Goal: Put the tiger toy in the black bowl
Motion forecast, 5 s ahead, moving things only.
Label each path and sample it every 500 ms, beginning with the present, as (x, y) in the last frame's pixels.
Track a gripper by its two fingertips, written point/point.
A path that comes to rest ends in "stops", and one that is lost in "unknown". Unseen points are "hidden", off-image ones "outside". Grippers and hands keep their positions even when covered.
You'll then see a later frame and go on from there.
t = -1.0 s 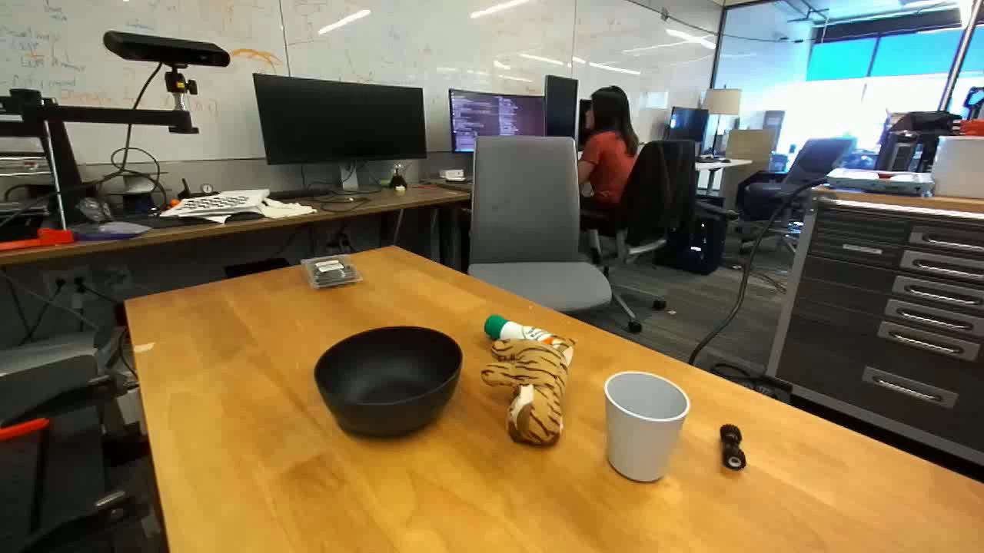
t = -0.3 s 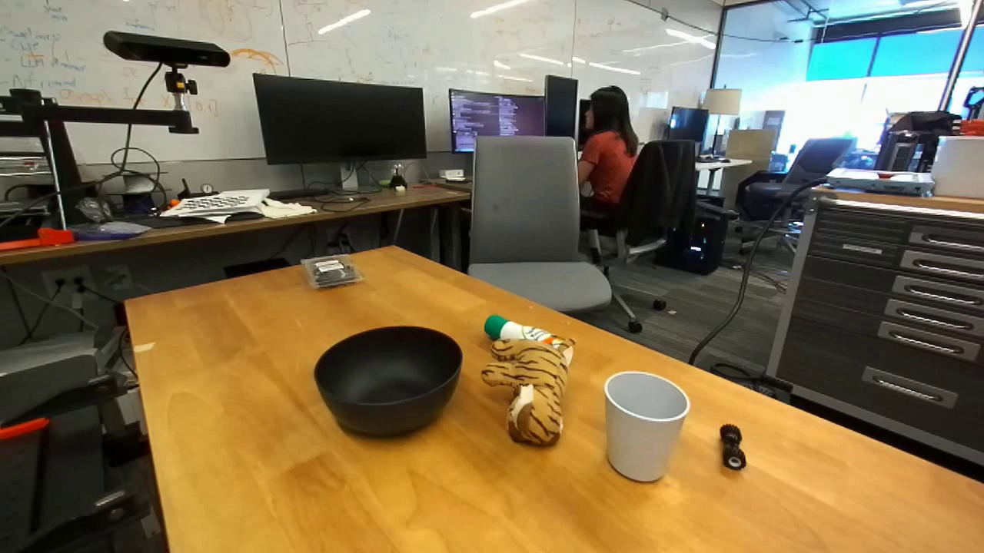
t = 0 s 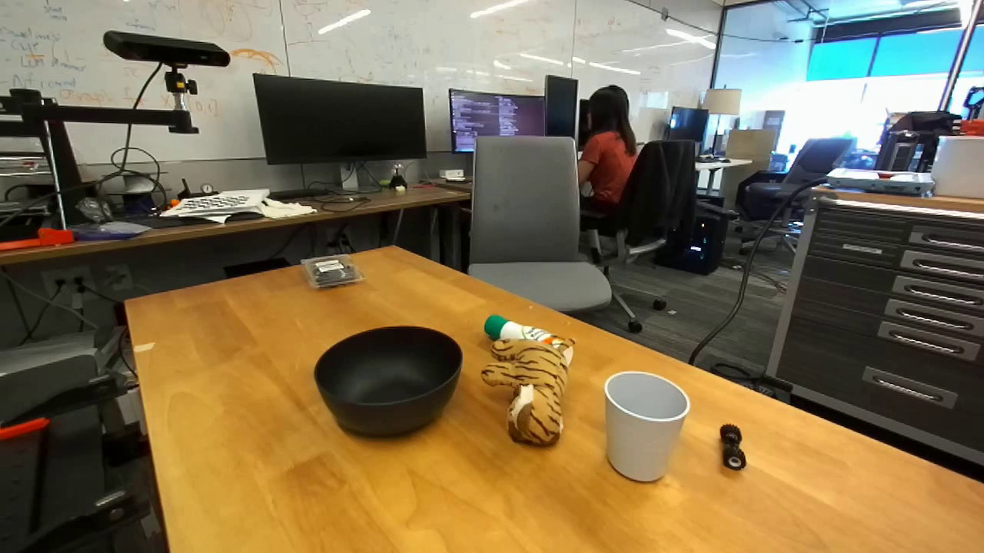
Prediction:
gripper: outside (320, 17)/(281, 17) (401, 86)/(370, 77) (480, 143)/(449, 130) (506, 213)/(482, 192) (501, 261)/(483, 235) (504, 308)/(489, 277) (506, 350)/(497, 316) (513, 368)/(506, 333) (515, 375)/(509, 349) (512, 355)/(510, 350)

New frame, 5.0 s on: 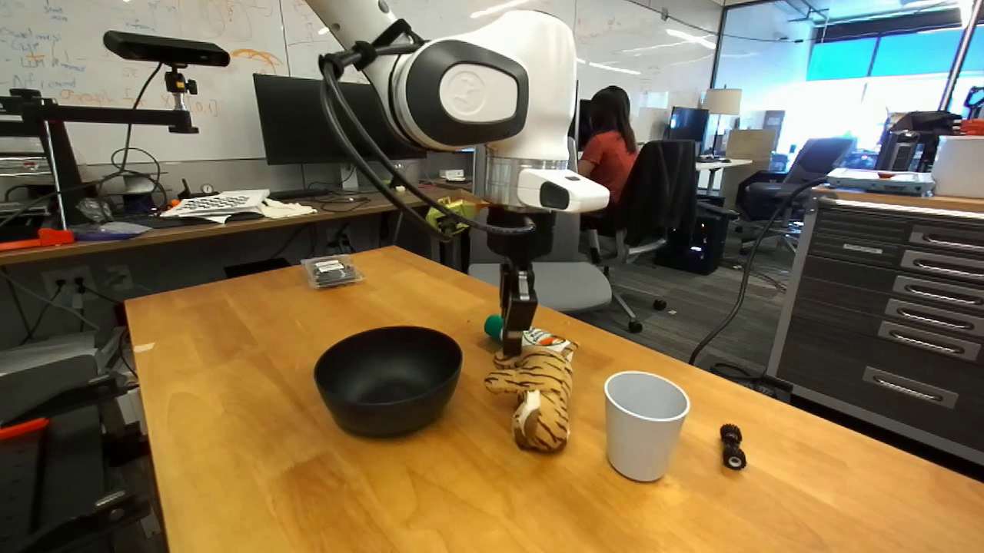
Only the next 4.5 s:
striped plush tiger toy: (538, 393) (534, 377) (510, 314) (472, 236) (361, 272) (320, 315) (352, 307) (373, 338) (379, 366) (381, 366)
gripper: (512, 355)/(510, 350) (513, 341)/(513, 341) (510, 273)/(510, 273) (458, 187)/(458, 187) (350, 219)/(350, 219) (304, 263)/(304, 263) (325, 263)/(325, 262) (373, 258)/(373, 254) (387, 250)/(382, 230) (385, 105)/(361, 90)

